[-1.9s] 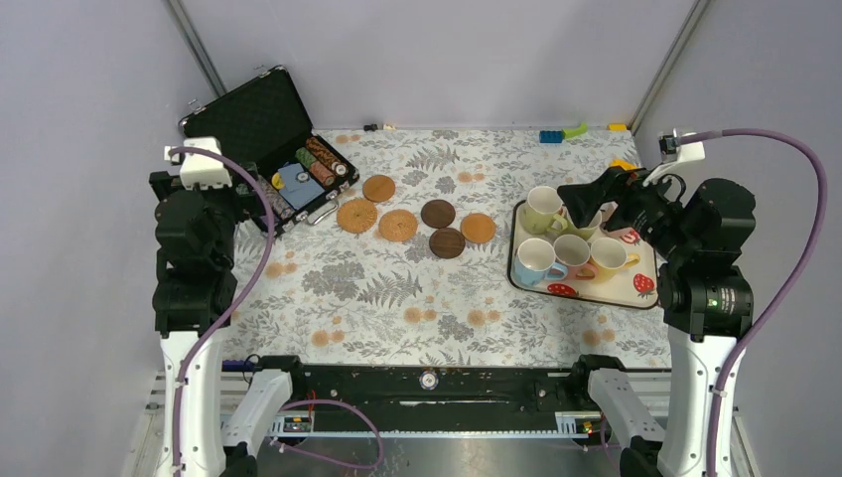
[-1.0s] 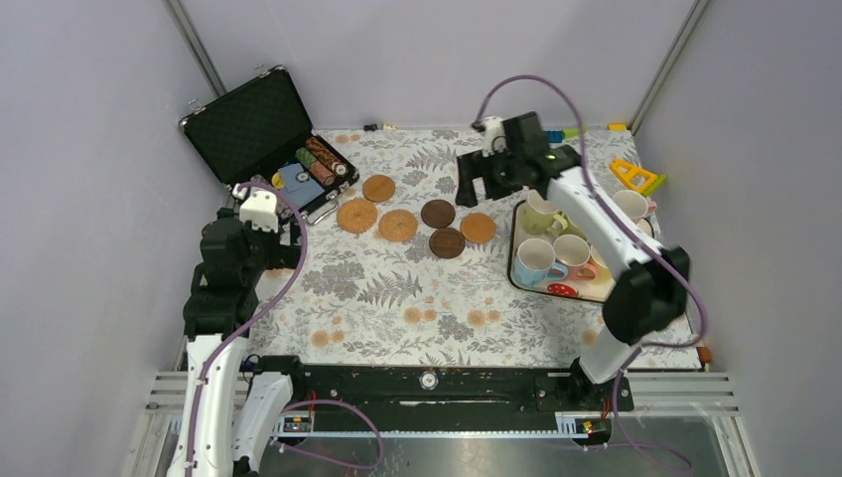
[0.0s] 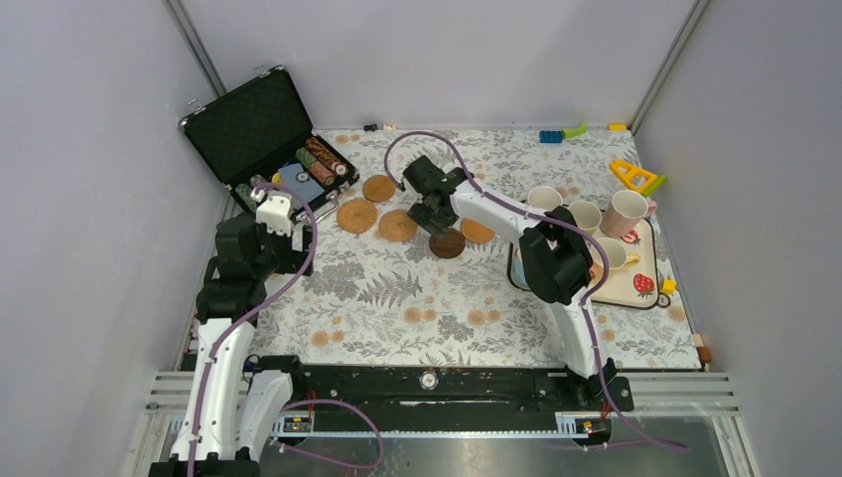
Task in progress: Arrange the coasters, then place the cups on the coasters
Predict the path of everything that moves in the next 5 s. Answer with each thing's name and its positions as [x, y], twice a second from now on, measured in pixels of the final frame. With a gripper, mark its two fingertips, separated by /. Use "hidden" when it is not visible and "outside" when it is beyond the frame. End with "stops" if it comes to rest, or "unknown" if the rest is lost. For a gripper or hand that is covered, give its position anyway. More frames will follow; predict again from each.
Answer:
dark wooden coaster: [447, 242] [436, 253] [422, 267] [408, 276] [394, 284] [388, 287] [388, 287] [385, 290] [377, 296] stops
dark wooden coaster: hidden hidden [438, 213] [438, 213] [438, 213] [438, 213] [436, 224] [419, 257] [399, 267] [391, 264] [384, 261]
robot's left gripper: [272, 240]/[314, 248] [271, 239]/[313, 247] [270, 238]/[312, 247] [257, 234]/[301, 240] [265, 236]/[308, 244] [265, 237]/[307, 243] [265, 238]/[307, 244] [263, 237]/[306, 243] [251, 235]/[296, 237] stops
robot's right gripper: [444, 232]/[463, 207] [440, 246]/[456, 218] [417, 267]/[429, 236] [378, 285]/[387, 251] [414, 230]/[432, 199] [443, 218]/[460, 190] [439, 228]/[452, 199] [416, 269]/[422, 236] [371, 258]/[381, 226] [367, 239]/[378, 206] [408, 214]/[424, 184]

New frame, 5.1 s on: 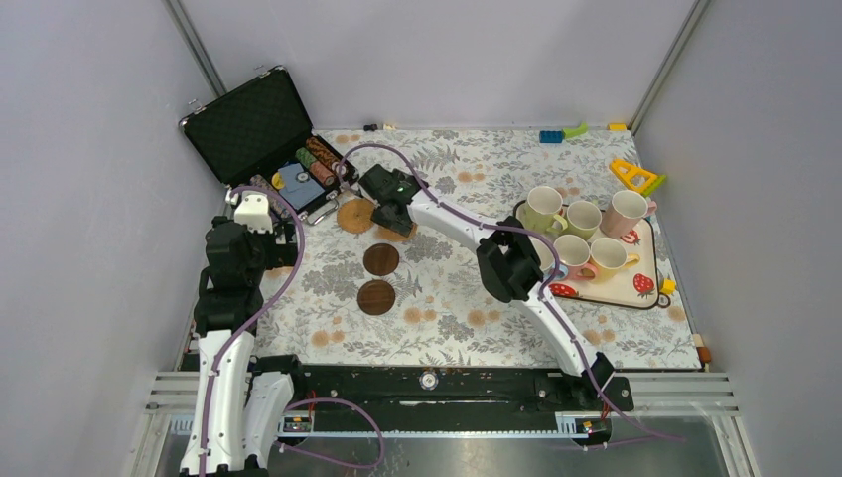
woven tan coaster: [397, 225] [397, 225] [410, 233] [430, 245] stops
robot's right gripper: [411, 224]/[425, 194] [405, 227]/[419, 198] [422, 238]/[432, 207] [426, 230]/[436, 197] [388, 197]/[392, 167] [384, 195]/[385, 166] [377, 184]/[375, 156] [396, 194]/[393, 164] [425, 191]/[428, 159] [388, 188]/[391, 156] [377, 192]/[372, 162]

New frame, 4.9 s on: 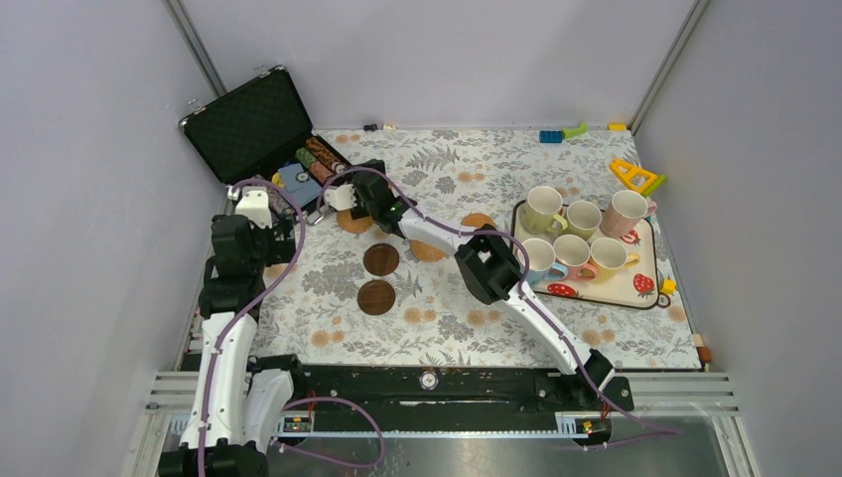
woven tan coaster: [430, 245] [430, 245] [430, 245] [430, 245] [430, 245] [430, 245] [430, 250] [429, 265] [428, 279] stops
robot's right gripper: [376, 191]/[372, 162] [391, 196]/[382, 166] [424, 191]/[415, 161] [472, 197]/[465, 166] [462, 189]/[472, 155] [441, 235]/[449, 201] [441, 239]/[449, 206] [437, 264]/[436, 229] [410, 246]/[417, 210] [359, 213]/[370, 181] [362, 219]/[365, 188]

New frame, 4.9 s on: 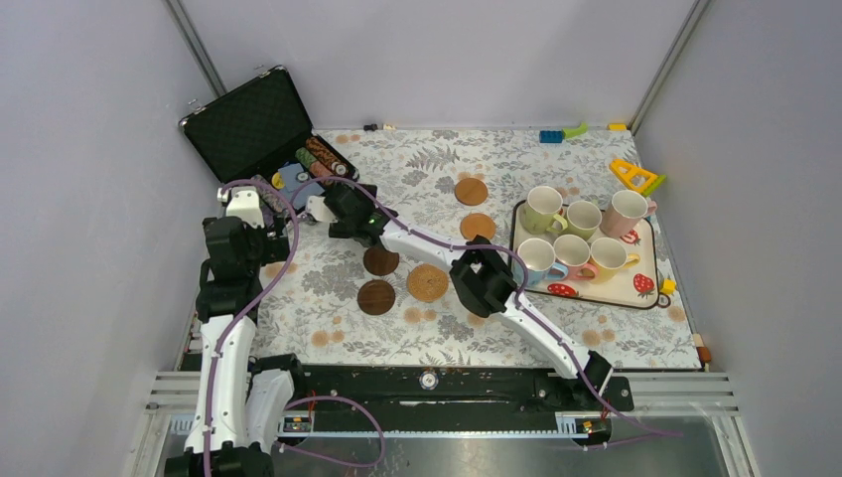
dark wooden coaster: [382, 260] [382, 260] [382, 260] hidden hidden hidden hidden hidden [370, 204] stops
robot's right gripper: [362, 220]/[366, 188] [396, 217]/[399, 185] [437, 230]/[442, 197] [405, 220]/[416, 186] [381, 260]/[383, 225] [359, 232]/[359, 200] [364, 203]/[364, 175] [378, 209]/[384, 173] [387, 295]/[384, 258] [376, 287]/[376, 251] [357, 252]/[354, 219]

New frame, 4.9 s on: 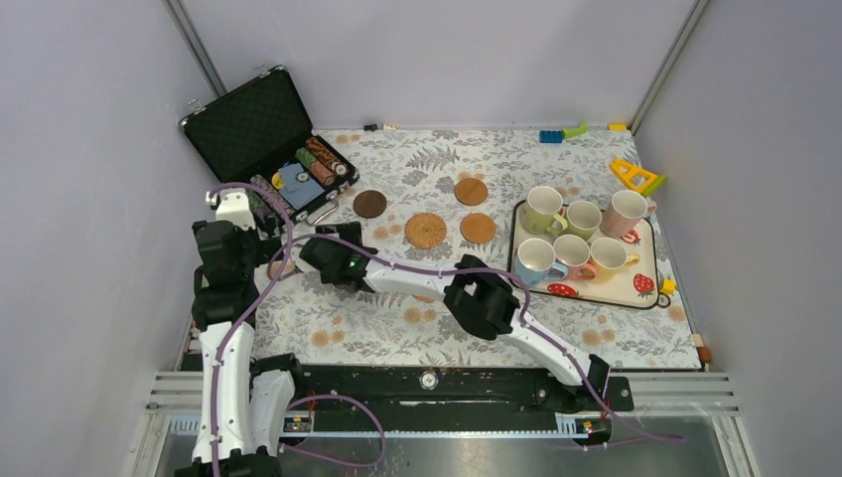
robot's right gripper: [358, 255]/[355, 223] [355, 238]/[352, 207] [375, 250]/[369, 218] [368, 229]/[369, 194] [435, 221]/[443, 188] [427, 223]/[436, 190] [422, 223]/[430, 191] [419, 202]/[426, 171] [426, 204]/[433, 174] [425, 203]/[434, 173] [433, 250]/[441, 213]

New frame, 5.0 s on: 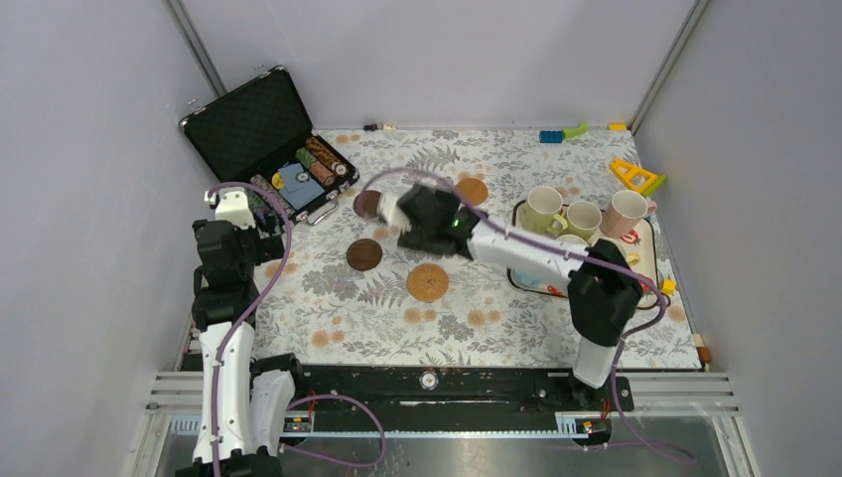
woven tan coaster: [428, 282] hidden hidden hidden hidden hidden [420, 257] stops
light wooden coaster: [478, 228] [478, 228] [478, 228] [478, 228] [478, 228] [478, 228] [478, 228] [478, 232] [479, 237] [480, 243] [479, 249]
robot's right gripper: [435, 238]/[445, 202] [422, 286]/[425, 250] [419, 276]/[421, 241] [420, 259]/[425, 225] [420, 259]/[425, 225] [417, 262]/[422, 227] [419, 252]/[426, 218] [458, 189]/[476, 158] [473, 207]/[486, 177] [476, 212]/[488, 181] [483, 231]/[495, 199]

